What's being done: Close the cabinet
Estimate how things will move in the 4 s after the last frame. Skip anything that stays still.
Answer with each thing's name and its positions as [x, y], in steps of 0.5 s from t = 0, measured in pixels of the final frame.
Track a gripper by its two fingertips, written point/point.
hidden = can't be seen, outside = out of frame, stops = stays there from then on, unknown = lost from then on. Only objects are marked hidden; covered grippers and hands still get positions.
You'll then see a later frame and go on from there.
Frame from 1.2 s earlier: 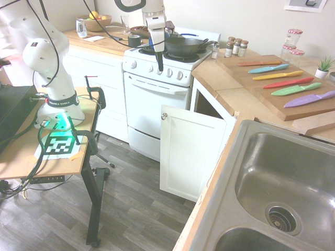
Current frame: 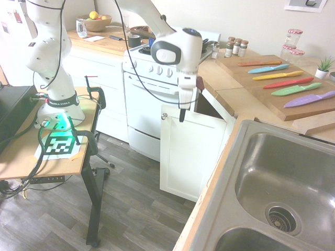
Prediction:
white cabinet door: [189, 154] [189, 154] [189, 154] [189, 154] [189, 154] [189, 154] [189, 154] [194, 151] [198, 148]
gripper: [181, 120]/[180, 110] [181, 124]/[178, 115] [180, 125]/[176, 116] [180, 124]/[176, 115] [180, 122]/[177, 116] [179, 119]/[178, 116] [179, 117]/[179, 117] [178, 114]/[178, 114] [186, 101]/[186, 101]

